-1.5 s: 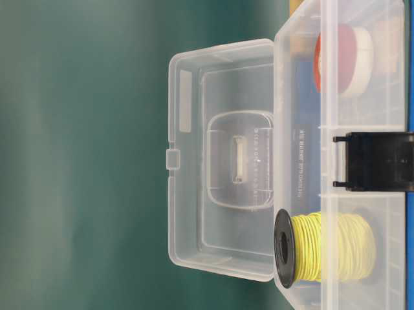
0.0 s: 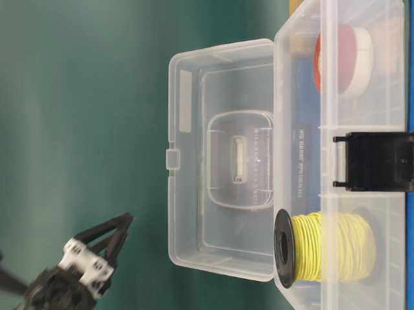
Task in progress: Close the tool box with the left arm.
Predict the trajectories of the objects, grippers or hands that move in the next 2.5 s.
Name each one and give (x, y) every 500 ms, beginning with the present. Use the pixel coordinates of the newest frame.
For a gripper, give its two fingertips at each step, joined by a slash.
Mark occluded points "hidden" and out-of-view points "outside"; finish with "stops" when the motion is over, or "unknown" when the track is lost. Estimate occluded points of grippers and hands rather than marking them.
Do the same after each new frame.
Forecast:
translucent plastic toolbox lid: (221, 160) (221, 160) (220, 160) (212, 160) (207, 160) (247, 159)
black robot gripper: (129, 214)/(134, 218) (152, 207)/(158, 210) (176, 199)/(181, 203) (166, 194)/(172, 200) (170, 215)/(181, 231) (165, 240)/(179, 276)

